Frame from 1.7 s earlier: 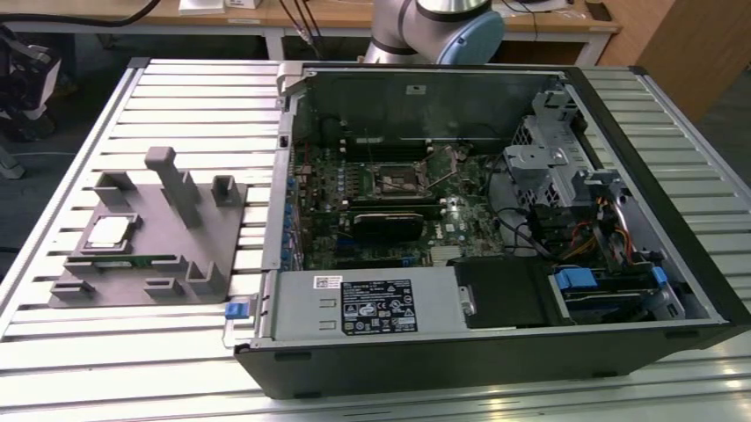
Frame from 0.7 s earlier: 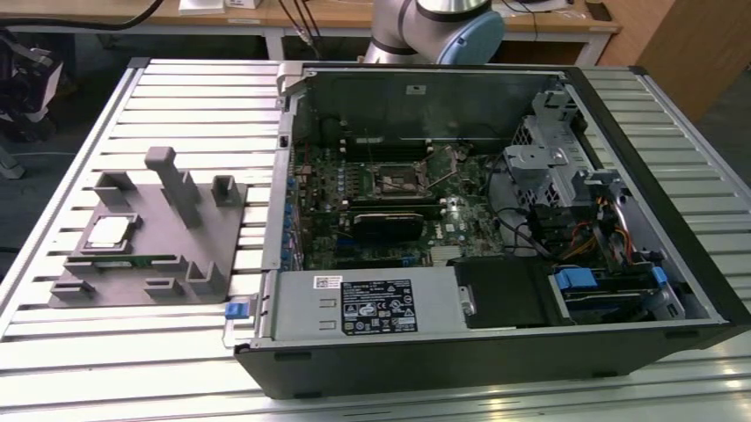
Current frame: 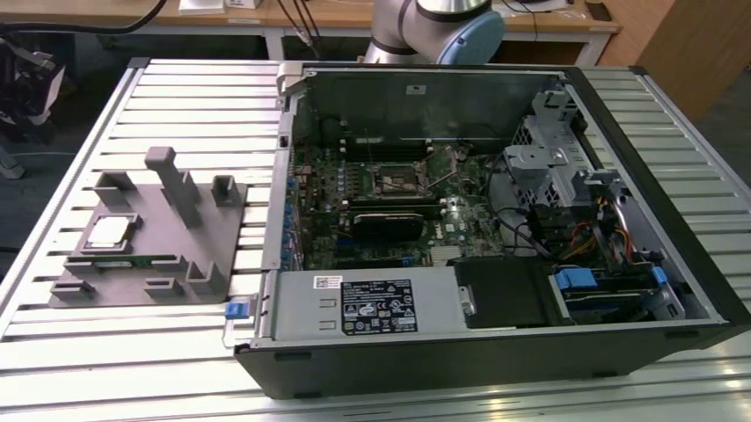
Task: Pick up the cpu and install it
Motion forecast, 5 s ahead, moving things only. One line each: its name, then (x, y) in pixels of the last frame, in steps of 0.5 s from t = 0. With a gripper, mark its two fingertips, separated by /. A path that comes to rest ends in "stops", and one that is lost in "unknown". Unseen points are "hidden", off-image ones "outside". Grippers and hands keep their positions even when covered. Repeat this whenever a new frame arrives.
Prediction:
black robot gripper: (14, 141)/(50, 135) (14, 147)/(56, 141) (15, 152)/(61, 147) (18, 158)/(68, 153) (22, 164)/(75, 160) (24, 168)/(79, 165) (25, 170)/(80, 166) (27, 172)/(82, 168) stops

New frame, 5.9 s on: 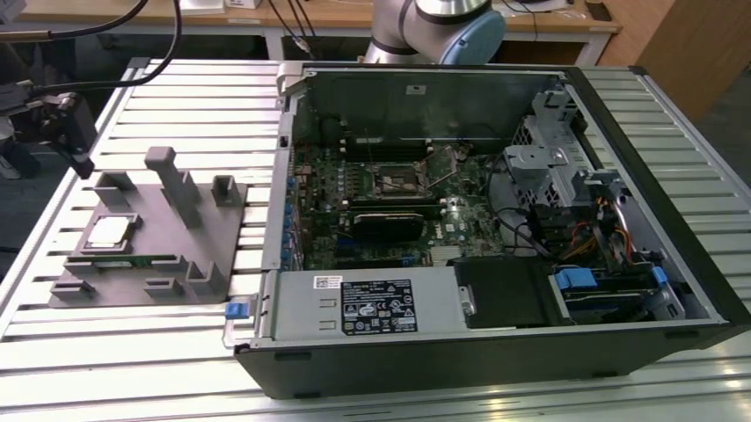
black robot gripper: (33, 177)/(87, 175) (34, 179)/(88, 177) (35, 181)/(89, 180) (36, 183)/(90, 182) (38, 186)/(92, 184) (38, 187)/(92, 186) (38, 189)/(92, 188) stops

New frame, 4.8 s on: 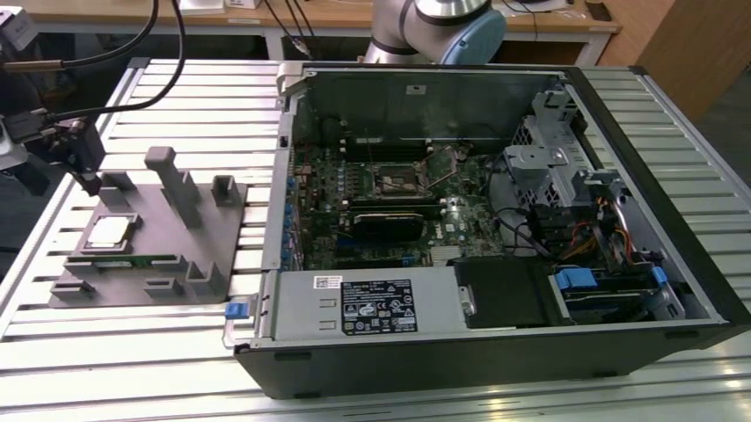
black robot gripper: (41, 193)/(95, 192) (42, 194)/(95, 193) (42, 195)/(96, 194) (43, 196)/(96, 195) (43, 197)/(96, 196) (46, 200)/(98, 199) (48, 203)/(101, 203) (49, 206)/(102, 205) stops

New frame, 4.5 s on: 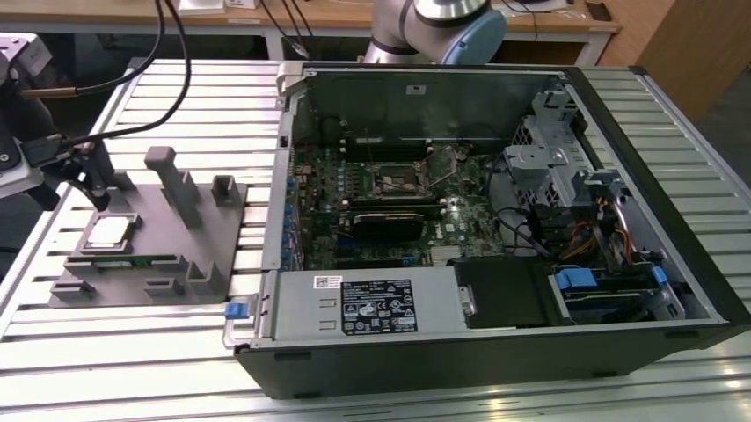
black robot gripper: (50, 209)/(102, 209) (49, 210)/(101, 209) (48, 212)/(100, 211) (48, 213)/(100, 213) (50, 216)/(101, 216) (53, 220)/(104, 219) (56, 223)/(106, 222) (58, 225)/(107, 223) (59, 226)/(109, 225) (62, 228)/(110, 226) (64, 230)/(113, 228)

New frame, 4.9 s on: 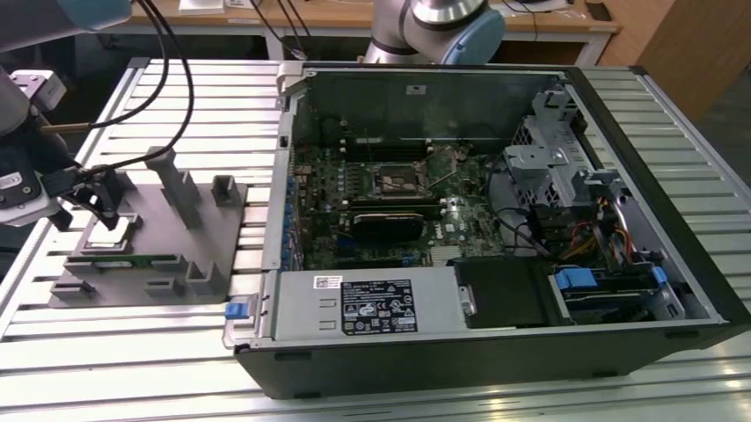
black robot gripper: (63, 230)/(113, 227) (68, 230)/(116, 229) (73, 231)/(120, 230) (75, 232)/(124, 232) (78, 233)/(127, 234) (82, 234)/(128, 235) stops

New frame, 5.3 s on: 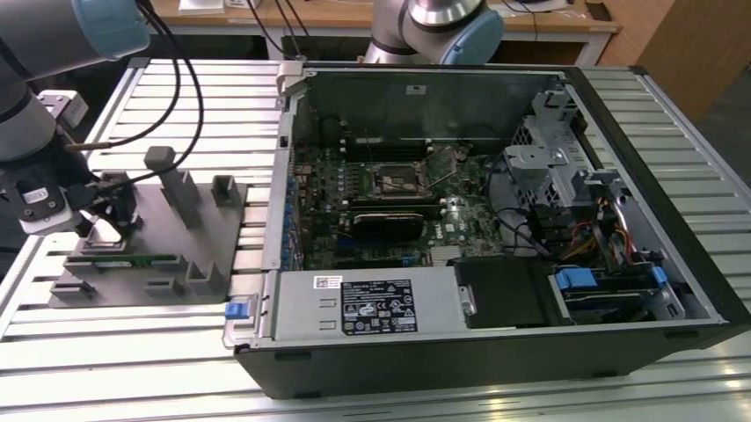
silver square CPU: (109, 231) (109, 231) (108, 231) (107, 230) (105, 228) (103, 227) (100, 224) (97, 221) (95, 220) stops
black robot gripper: (86, 236)/(128, 236) (87, 236)/(126, 236) (88, 236)/(125, 236) (87, 235)/(123, 235) (87, 234)/(122, 233) (85, 233)/(120, 232) (82, 230)/(118, 229) (79, 227)/(116, 226) (78, 225)/(115, 224) stops

